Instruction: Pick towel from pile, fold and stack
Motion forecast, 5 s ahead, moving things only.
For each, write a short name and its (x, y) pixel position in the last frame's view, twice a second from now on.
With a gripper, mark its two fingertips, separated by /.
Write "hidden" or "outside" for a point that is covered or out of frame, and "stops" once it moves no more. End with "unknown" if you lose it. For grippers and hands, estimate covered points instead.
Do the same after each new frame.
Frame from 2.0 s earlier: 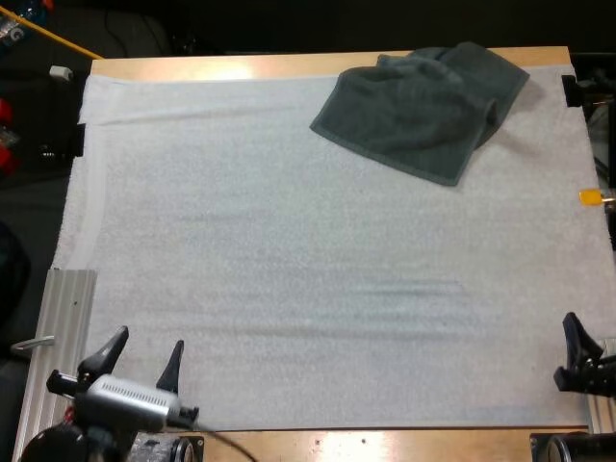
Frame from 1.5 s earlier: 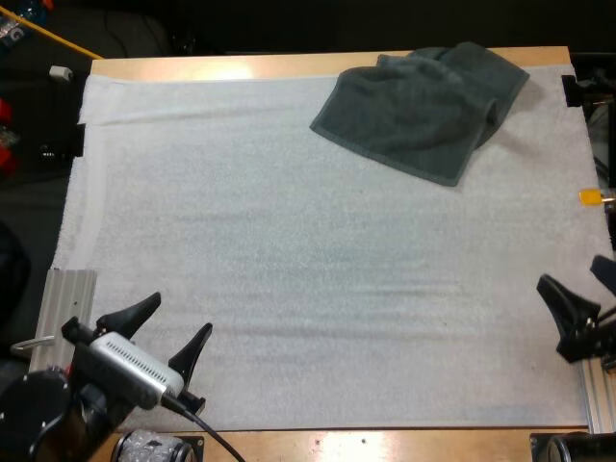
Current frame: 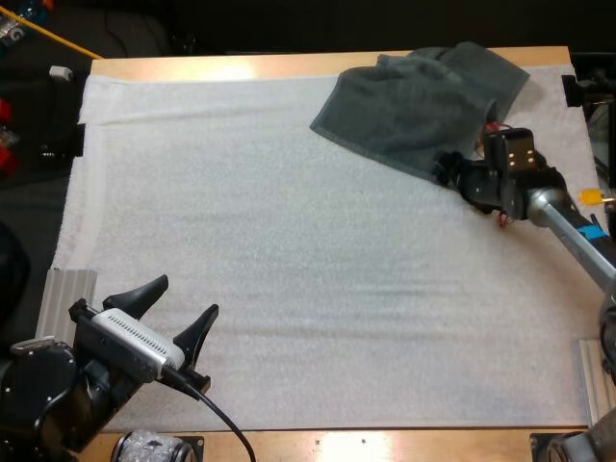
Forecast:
dark gray towel: (405, 117) (405, 117) (413, 123) (425, 131) (399, 198) (358, 274) (359, 265) stops
robot's left gripper: (167, 286)/(212, 308) (167, 286)/(212, 308) (167, 286)/(212, 308) (167, 286)/(212, 308) (168, 287)/(212, 309) (168, 289)/(212, 311) (168, 289)/(212, 311) (169, 294)/(213, 315) (174, 315)/(216, 335) (178, 341)/(218, 359) (178, 345)/(218, 362)
robot's right gripper: (440, 169)/(475, 180) (439, 162)/(460, 175) (456, 167)/(456, 167) (464, 101)/(465, 101) (416, 123)/(417, 123) (347, 198)/(347, 198) (434, 173)/(463, 160) (429, 222)/(459, 205) (389, 308)/(415, 295) (373, 316)/(399, 309) (375, 309)/(384, 307)

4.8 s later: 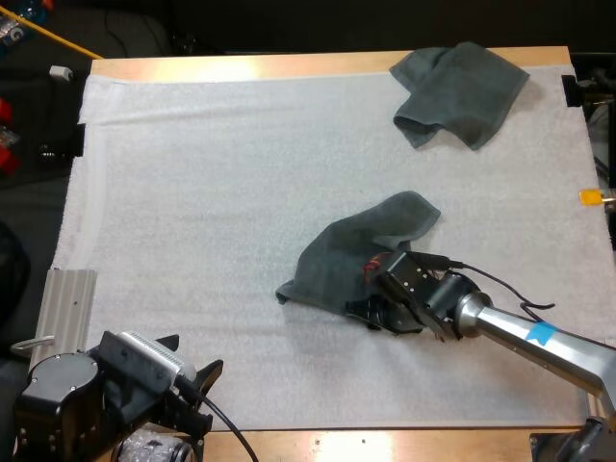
dark gray towel: (359, 264) (359, 260) (358, 257) (355, 247) (351, 236) (348, 228) (348, 228) (348, 228) (348, 228) (348, 228) (361, 235)
robot's right gripper: (368, 312)/(394, 307) (376, 305)/(377, 305) (356, 220)/(357, 220) (314, 147)/(315, 147) (279, 143)/(322, 123) (343, 182)/(378, 154) (401, 245)/(438, 223) (425, 277)/(462, 270) (412, 284)/(432, 284) (410, 290)/(421, 291) (428, 289)/(429, 289)

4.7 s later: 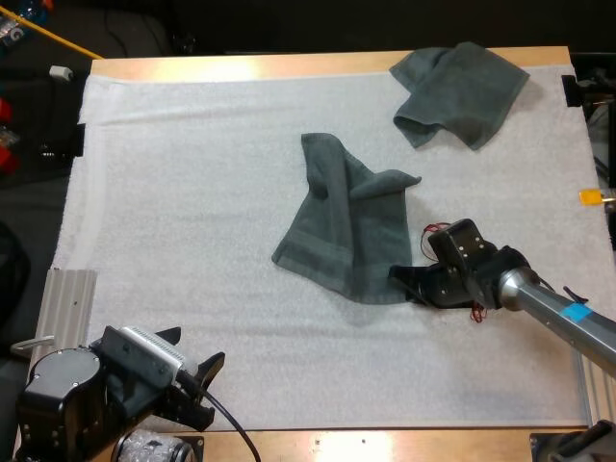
dark gray towel: (348, 228) (369, 239) (382, 250) (387, 254) (387, 254) (387, 254) (378, 254) (367, 286) (363, 279) (364, 271) (364, 268)
robot's left gripper: (180, 336)/(220, 354) (190, 321)/(229, 340) (261, 284)/(293, 305) (303, 277)/(334, 292) (308, 279)/(339, 292) (320, 288)/(331, 293) (318, 292)/(318, 292) (288, 322)/(289, 322) (297, 279)/(297, 279) (298, 261)/(298, 261) (286, 249)/(287, 249)
robot's right gripper: (415, 291)/(416, 291) (446, 299)/(447, 299) (465, 315)/(466, 314) (468, 312)/(469, 312) (468, 312)/(469, 312) (468, 312)/(469, 312) (456, 290)/(457, 290) (447, 333)/(448, 333) (432, 287)/(433, 287) (440, 254)/(441, 254) (447, 245)/(448, 245)

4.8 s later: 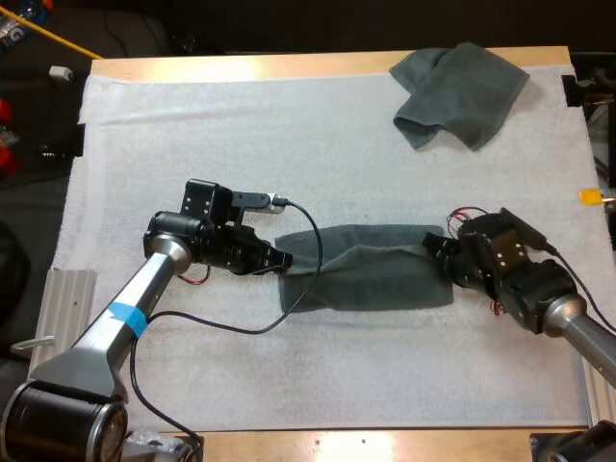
dark gray towel: (364, 268) (363, 268) (363, 268) (363, 268) (363, 268) (363, 268) (363, 268) (363, 268) (363, 269) (385, 269) (406, 269)
robot's left gripper: (288, 253)/(288, 253) (281, 246)/(294, 245) (265, 234)/(292, 237) (232, 281)/(268, 289) (219, 314)/(254, 322) (223, 317)/(257, 326) (223, 317)/(257, 326) (223, 322)/(257, 329) stops
robot's right gripper: (447, 247)/(448, 248) (417, 232)/(440, 237) (422, 233)/(455, 229) (457, 291)/(502, 275) (472, 285)/(519, 271) (481, 263)/(520, 261) (454, 268)/(483, 272) (415, 266)/(444, 270) (434, 273)/(435, 273) (512, 252)/(513, 252) (421, 266)/(421, 266)

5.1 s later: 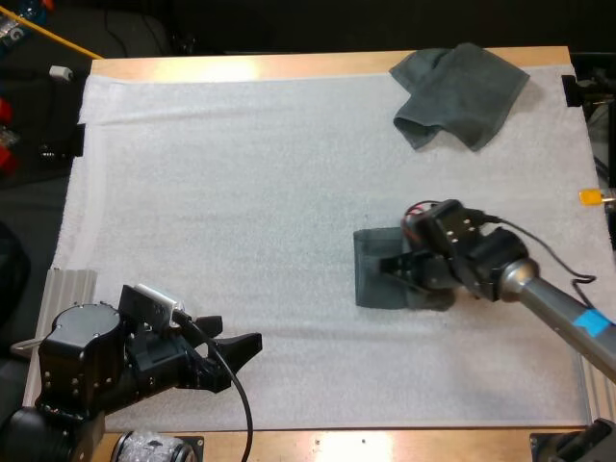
robot's left gripper: (224, 326)/(258, 335) (227, 328)/(259, 337) (227, 328)/(259, 338) (227, 327)/(260, 339) (227, 326)/(260, 340) (223, 323)/(257, 336) (220, 318)/(256, 331) (251, 280)/(285, 284) (268, 276)/(304, 275) (298, 267)/(335, 261) (326, 277)/(358, 263)
robot's right gripper: (407, 267)/(408, 267) (369, 269)/(393, 267) (341, 287)/(373, 281) (342, 274)/(374, 267) (366, 264)/(405, 247) (418, 287)/(462, 262) (439, 303)/(484, 277) (442, 300)/(488, 275) stops

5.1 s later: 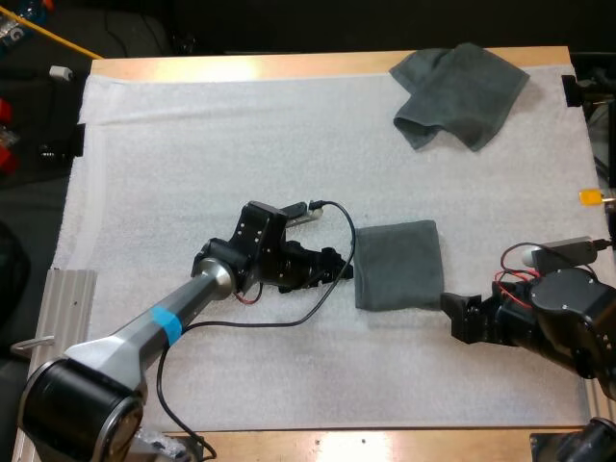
dark gray towel: (398, 266) (398, 266) (397, 267) (353, 270) (235, 265) (162, 273) (154, 280) stops
robot's left gripper: (330, 277)/(361, 262) (361, 288)/(393, 274) (389, 289)/(412, 280) (337, 279)/(339, 279) (191, 269)/(192, 269) (132, 278)/(135, 278) (125, 281)/(165, 273) (141, 284)/(179, 275) (146, 291)/(184, 282) (137, 234)/(174, 225) (149, 235)/(185, 225)

